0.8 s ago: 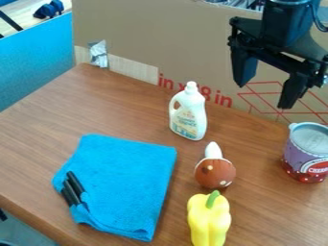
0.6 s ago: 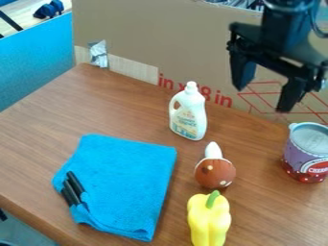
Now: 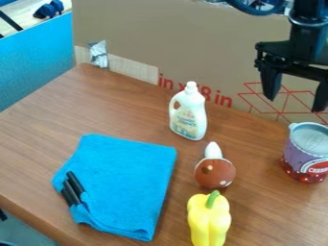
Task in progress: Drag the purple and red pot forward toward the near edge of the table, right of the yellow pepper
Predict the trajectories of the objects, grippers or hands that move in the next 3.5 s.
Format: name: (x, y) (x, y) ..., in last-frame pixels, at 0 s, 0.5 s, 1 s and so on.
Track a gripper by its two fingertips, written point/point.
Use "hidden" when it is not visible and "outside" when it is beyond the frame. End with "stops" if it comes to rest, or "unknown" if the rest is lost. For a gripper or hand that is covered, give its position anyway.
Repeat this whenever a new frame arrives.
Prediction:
purple and red pot: (310, 153) (310, 153) (310, 153) (308, 154) (297, 161) (290, 176) (292, 183) (293, 191)
black robot gripper: (271, 100)/(316, 111) (277, 116)/(319, 128) (275, 125)/(316, 137) (268, 140)/(309, 151) (255, 150)/(297, 159) (246, 162)/(289, 173) (246, 163)/(293, 175) (247, 164)/(297, 176)

